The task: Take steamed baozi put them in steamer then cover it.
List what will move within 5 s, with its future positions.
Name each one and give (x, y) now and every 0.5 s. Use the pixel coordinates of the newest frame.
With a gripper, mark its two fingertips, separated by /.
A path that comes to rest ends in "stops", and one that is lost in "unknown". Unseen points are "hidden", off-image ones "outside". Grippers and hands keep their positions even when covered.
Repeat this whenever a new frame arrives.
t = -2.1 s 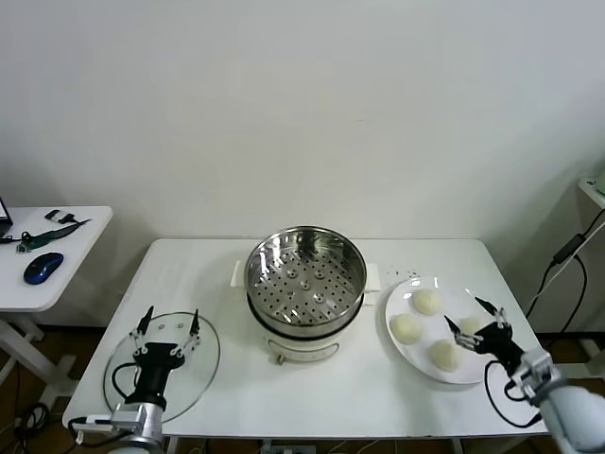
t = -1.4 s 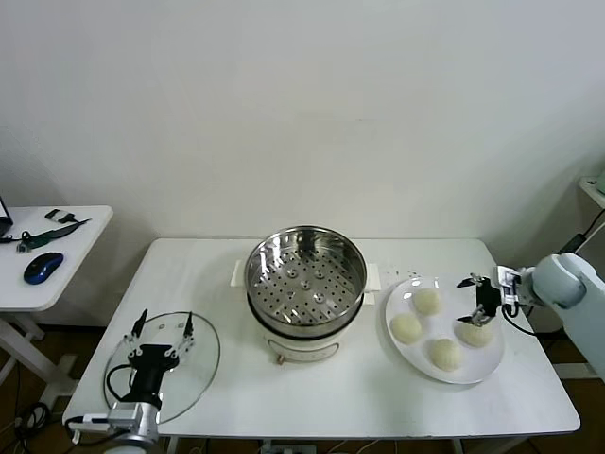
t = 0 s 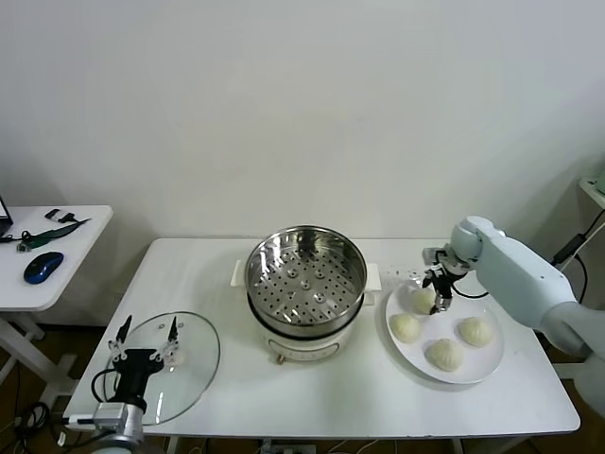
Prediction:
white baozi: (425, 301) (413, 266) (401, 232) (347, 227) (314, 245) (309, 260) stops
robot's left gripper: (130, 315)/(174, 316) (130, 315)/(173, 316) (132, 318)/(176, 319) (136, 323)/(180, 324) (135, 321)/(179, 322) (135, 322)/(179, 323) (135, 322)/(179, 323) (139, 322)/(183, 324) (136, 323)/(181, 325) (133, 328)/(178, 330) (131, 332)/(175, 334)
robot's right gripper: (427, 293)/(433, 317) (421, 271)/(431, 294) (380, 217)/(402, 236) (319, 226)/(347, 234) (301, 251)/(328, 253) (296, 262)/(327, 262) (301, 248)/(335, 251) (347, 221)/(375, 245) (412, 275)/(425, 308) (419, 310)/(428, 342) (407, 315)/(415, 346)

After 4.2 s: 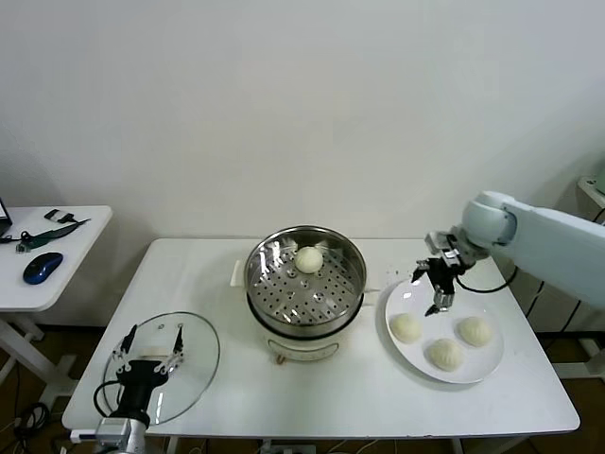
white baozi: (406, 328) (406, 328) (406, 328) (407, 322) (404, 271) (375, 249) (332, 264) (288, 279) (280, 285) stops
robot's right gripper: (418, 293)/(429, 326) (414, 313)/(422, 344) (406, 318)/(414, 347) (410, 314)/(416, 339) (408, 249)/(415, 274) (351, 213)/(357, 238) (291, 242)/(299, 268) (280, 271)/(288, 296) (281, 265)/(291, 295) (335, 247)/(348, 280) (408, 283)/(422, 318)

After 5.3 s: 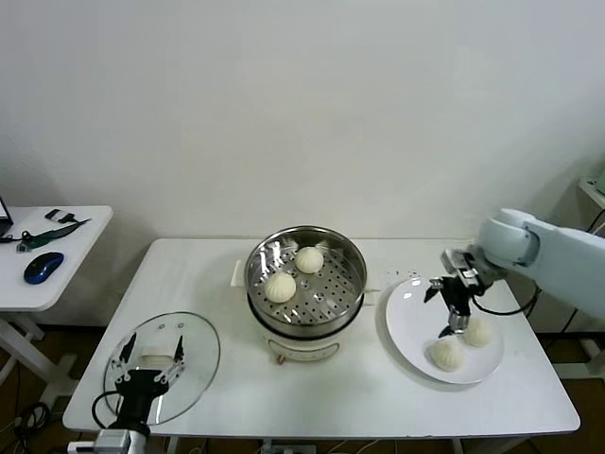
white baozi: (445, 355) (445, 355) (445, 336) (445, 318) (422, 302) (366, 290) (319, 288) (313, 308) stops
robot's left gripper: (136, 333)/(181, 334) (135, 338)/(180, 339) (133, 341)/(178, 342) (133, 341)/(178, 343) (136, 341)/(181, 343) (138, 341)/(183, 344) (140, 338)/(185, 341) (143, 342)/(187, 345) stops
robot's right gripper: (433, 311)/(446, 346) (448, 336)/(461, 371) (447, 343)/(457, 372) (445, 327)/(458, 353) (418, 259)/(443, 277) (345, 247)/(375, 254) (303, 294)/(333, 292) (296, 313)/(331, 308) (298, 286)/(336, 285) (363, 237)/(393, 261) (441, 273)/(455, 306)

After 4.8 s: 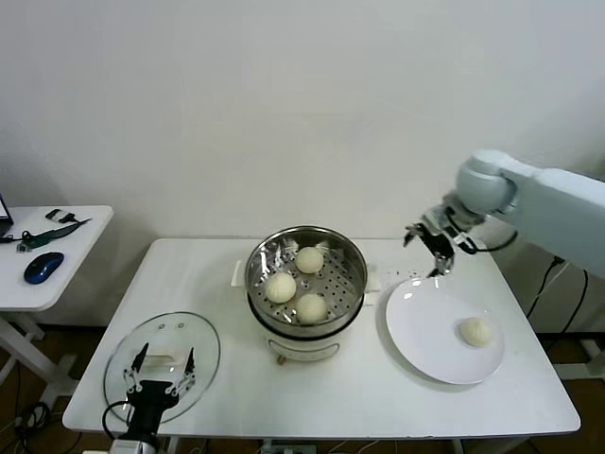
white baozi: (475, 331) (475, 331) (475, 331) (475, 331) (470, 318) (441, 268) (397, 269) (352, 270) (335, 275) (337, 284) (337, 284)
robot's left gripper: (148, 342)/(192, 346) (143, 341)/(188, 344) (138, 345)/(183, 347) (134, 348)/(178, 350) (132, 348)/(177, 350) (141, 344)/(185, 347) (150, 342)/(194, 346) (152, 340)/(195, 345) stops
robot's right gripper: (416, 254)/(436, 286) (473, 296)/(485, 329) (486, 314)/(496, 347) (475, 319)/(485, 350) (474, 314)/(481, 341) (432, 237)/(437, 263) (366, 223)/(371, 250) (338, 248)/(344, 275) (337, 269)/(343, 297) (338, 260)/(344, 291) (346, 240)/(351, 272)

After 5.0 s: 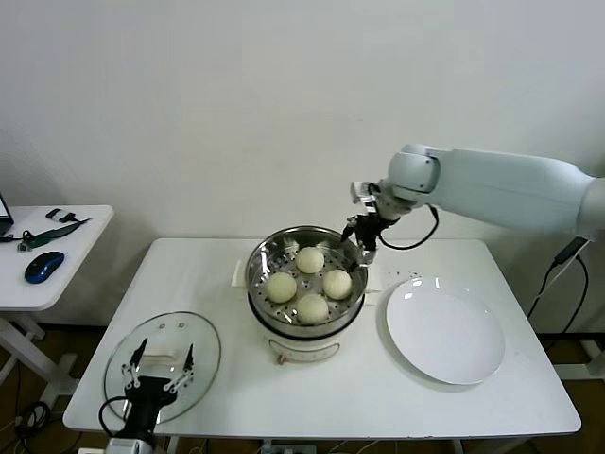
glass lid with white handle: (162, 368) (162, 368) (162, 368) (162, 368) (162, 368) (162, 368) (162, 368) (159, 366) (148, 351) (143, 312) (183, 285)
robot's left gripper: (148, 338)/(192, 343) (140, 329)/(185, 334) (137, 318)/(182, 328) (153, 314)/(176, 339) (154, 336)/(162, 363) (157, 326)/(164, 352) (159, 317)/(166, 340) (163, 320)/(166, 330) (154, 313)/(155, 315) (141, 271)/(142, 273) (180, 238)/(182, 240)
robot's right gripper: (346, 240)/(351, 272) (361, 218)/(354, 252) (387, 209)/(365, 236) (425, 233)/(395, 251) (459, 259)/(426, 269) (471, 268)/(437, 278) (471, 273)/(438, 283) (469, 275)/(436, 286) (471, 275)/(438, 286) (469, 273)/(436, 285) (461, 273)/(429, 286)

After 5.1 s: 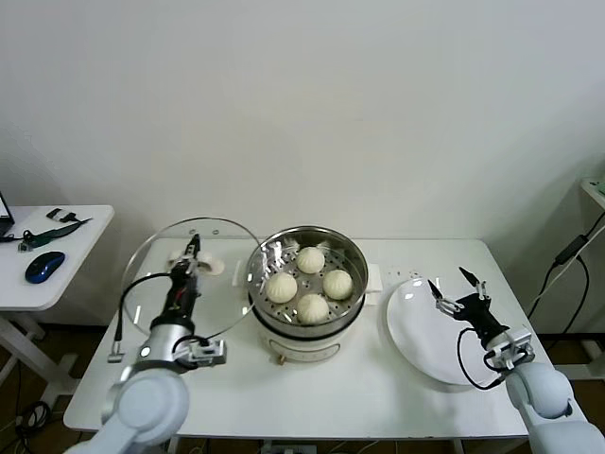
glass lid with white handle: (194, 280) (257, 271) (295, 272) (306, 274) stops
robot's left gripper: (193, 235)/(194, 238) (258, 227)/(259, 229) (299, 227)/(299, 230) (310, 231)/(310, 234) (310, 235)/(310, 238) (310, 237)/(310, 239) (311, 236)/(311, 239) (309, 230)/(310, 247) (289, 232)/(294, 261) (200, 244)/(224, 271) (155, 290)/(195, 302)
robot's right gripper: (460, 273)/(429, 286) (468, 279)/(436, 291) (474, 283)/(441, 295) (476, 285)/(443, 297) (475, 286)/(443, 298) (477, 288)/(445, 300) (475, 289)/(443, 302) (476, 290)/(444, 303) stops

